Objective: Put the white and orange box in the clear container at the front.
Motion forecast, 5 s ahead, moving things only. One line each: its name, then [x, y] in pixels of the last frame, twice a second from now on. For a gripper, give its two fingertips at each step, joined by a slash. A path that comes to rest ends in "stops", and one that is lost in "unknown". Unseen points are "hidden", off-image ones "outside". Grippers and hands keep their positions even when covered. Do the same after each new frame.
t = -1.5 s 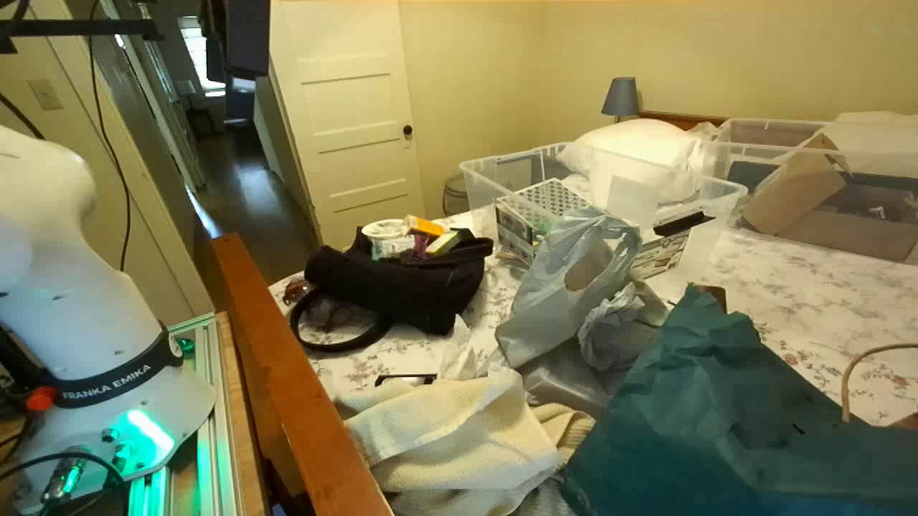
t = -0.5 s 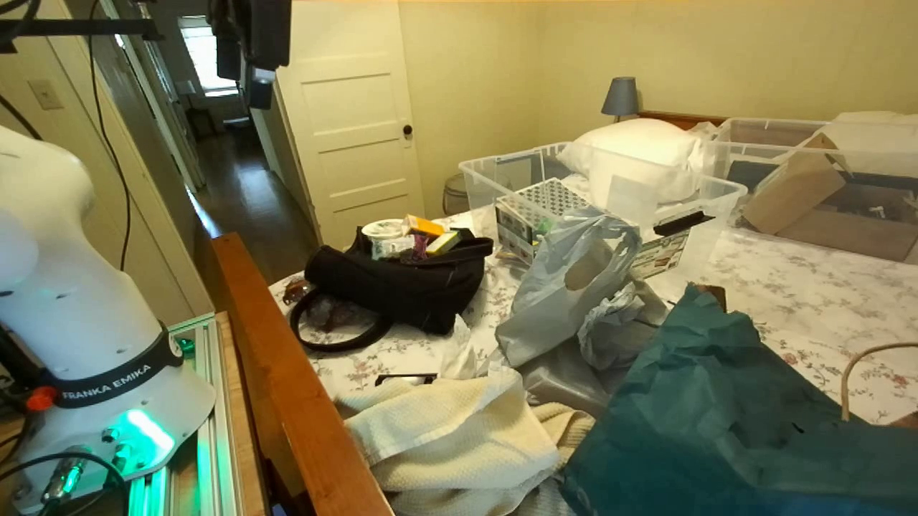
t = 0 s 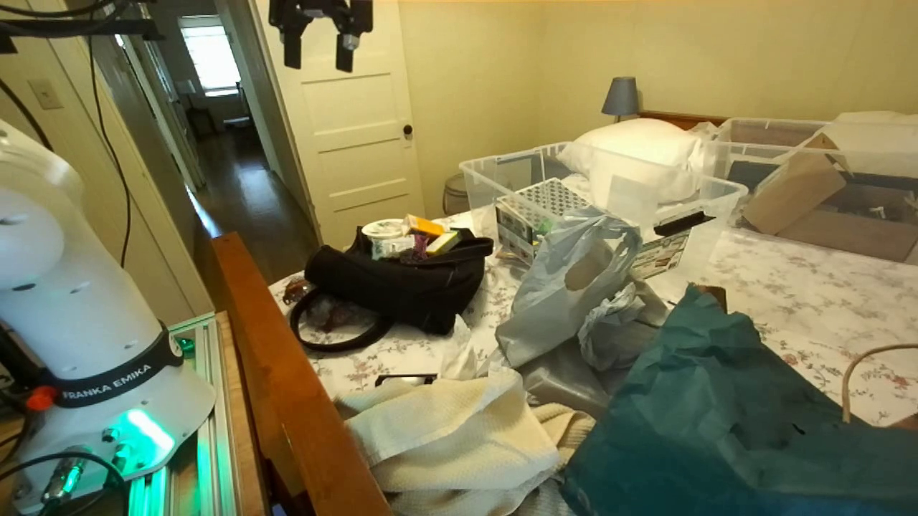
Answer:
gripper: [345, 69]/[298, 68] [382, 59]/[332, 63] [382, 59]/[332, 63] [377, 62]/[330, 63] [399, 69]/[367, 59] [429, 69]/[401, 60] [422, 78]/[394, 69] [398, 122]/[369, 112] [398, 127]/[370, 117] [402, 130]/[373, 120] [407, 139]/[379, 130]

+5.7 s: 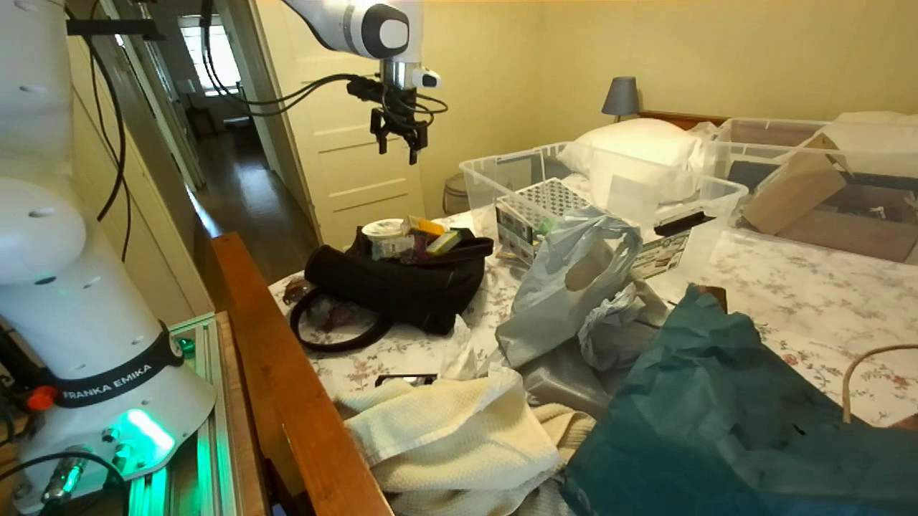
gripper: [412, 164]/[385, 154] [414, 175]/[389, 165] [413, 181]/[388, 171] [415, 202]/[390, 194] [419, 215]/[394, 207] [418, 217]/[394, 209] [422, 223]/[401, 216] [424, 232]/[406, 226] [423, 233]/[409, 228] [423, 231]/[409, 226] [422, 218]/[410, 214]

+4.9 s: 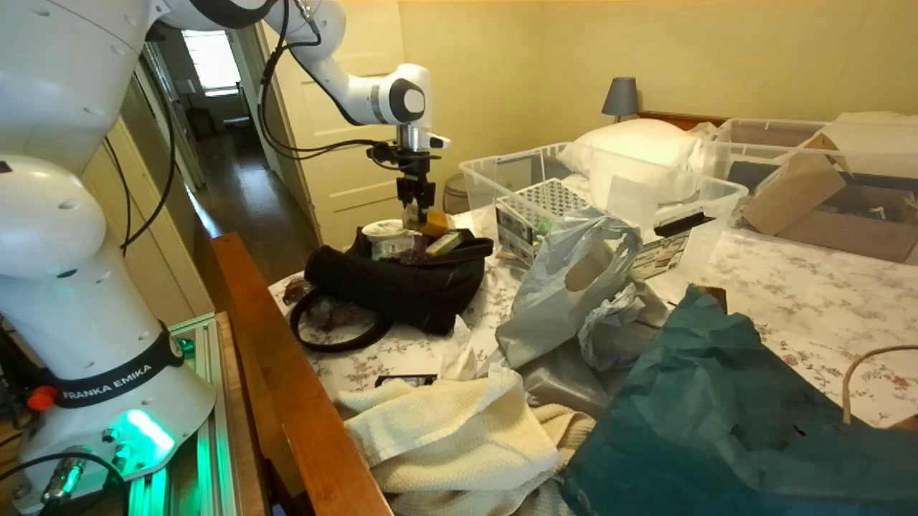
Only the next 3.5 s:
white and orange box: [427, 222] [425, 206] [430, 186] [437, 179] [445, 174] [472, 192] [502, 214] [529, 234]
gripper: [423, 222]/[410, 218] [418, 206]/[407, 204] [418, 187]/[408, 186] [430, 174]/[420, 175] [434, 174]/[424, 175] [463, 166]/[451, 170] [486, 153]/[469, 160] [505, 148]/[479, 159]

